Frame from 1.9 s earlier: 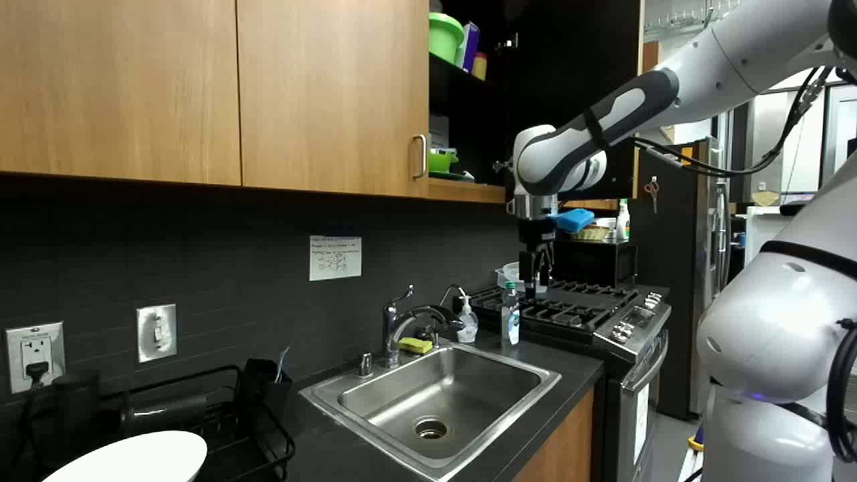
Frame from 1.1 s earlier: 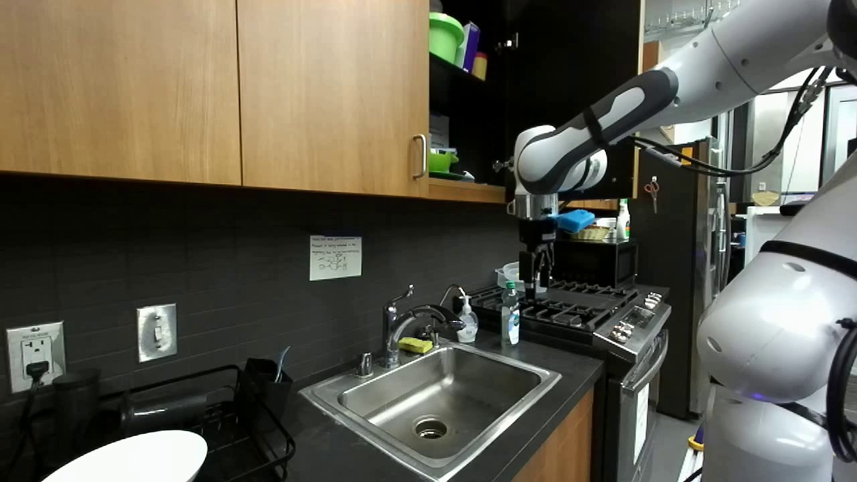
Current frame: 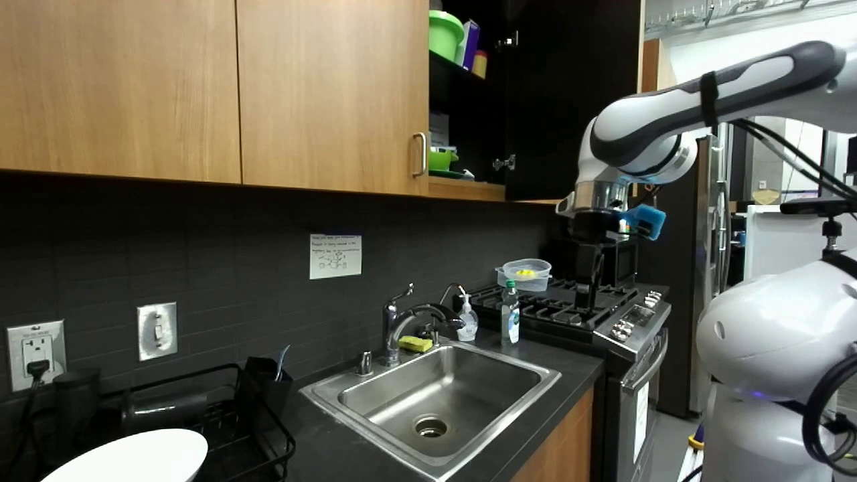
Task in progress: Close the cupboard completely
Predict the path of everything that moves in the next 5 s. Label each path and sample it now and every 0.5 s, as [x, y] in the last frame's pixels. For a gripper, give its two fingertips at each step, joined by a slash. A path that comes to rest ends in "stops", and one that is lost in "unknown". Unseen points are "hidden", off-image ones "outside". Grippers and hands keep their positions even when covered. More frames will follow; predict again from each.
gripper: [586, 309]/[580, 309] [589, 276]/[582, 275] [587, 256]/[579, 250] [589, 211]/[578, 200] [607, 194]/[591, 180] [632, 190]/[608, 180] [641, 200]/[613, 193] [643, 191]/[613, 185] [664, 174]/[631, 172] [669, 165]/[636, 168] [655, 158]/[624, 165]

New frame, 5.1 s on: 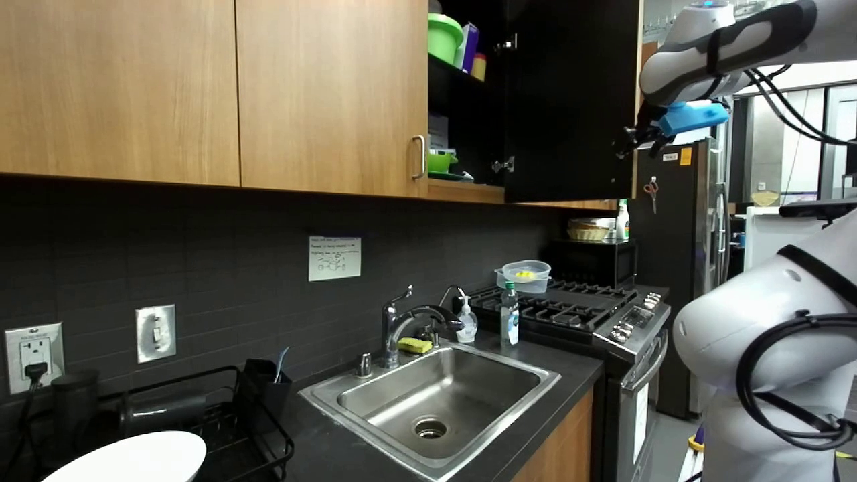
wooden cupboard door: [573, 91] [570, 91] [568, 91] [564, 91] [561, 91] [555, 91] [548, 91] [541, 91] stops
gripper: [651, 157]/[621, 165] [638, 164]/[620, 169] [625, 177]/[617, 177] [619, 178]/[614, 178] [615, 178]/[610, 177] [593, 176]/[587, 176] [574, 175]/[566, 175] [572, 174]/[556, 174] [573, 174]/[556, 174] [581, 178]/[556, 178] [602, 175]/[569, 174]

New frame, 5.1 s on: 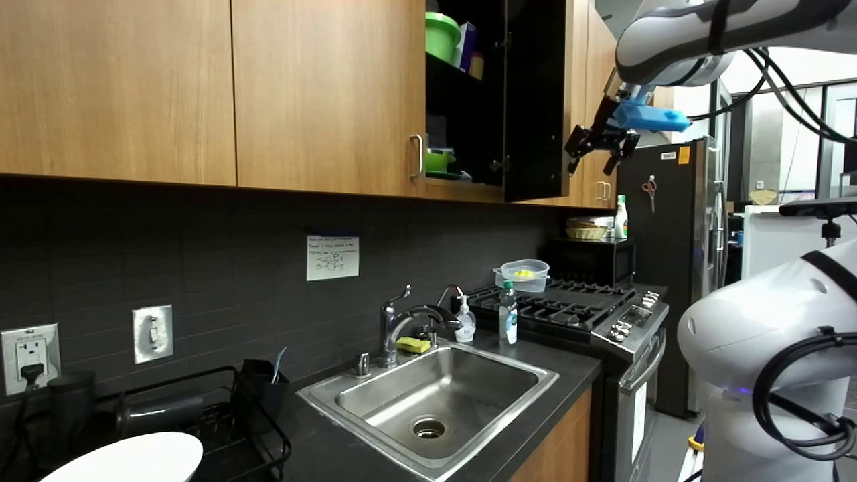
wooden cupboard door: [538, 91] [538, 91] [516, 93] [487, 95] [471, 96] stops
gripper: [605, 174]/[572, 173] [627, 162]/[594, 157] [588, 155]/[558, 151] [558, 171]/[531, 169] [554, 185]/[528, 184] stops

